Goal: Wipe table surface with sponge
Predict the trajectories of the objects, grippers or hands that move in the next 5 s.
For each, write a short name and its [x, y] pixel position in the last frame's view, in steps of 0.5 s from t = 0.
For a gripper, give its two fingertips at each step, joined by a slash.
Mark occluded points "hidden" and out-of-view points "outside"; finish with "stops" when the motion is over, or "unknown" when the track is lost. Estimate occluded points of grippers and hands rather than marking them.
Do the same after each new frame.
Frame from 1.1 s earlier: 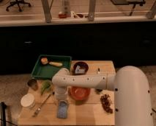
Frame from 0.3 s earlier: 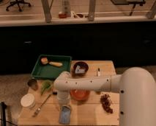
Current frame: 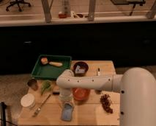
blue sponge: [67, 112] [65, 110] [64, 110] stops
robot's right gripper: [66, 110]/[65, 110] [64, 107]/[63, 107] [61, 108]/[60, 108] stops

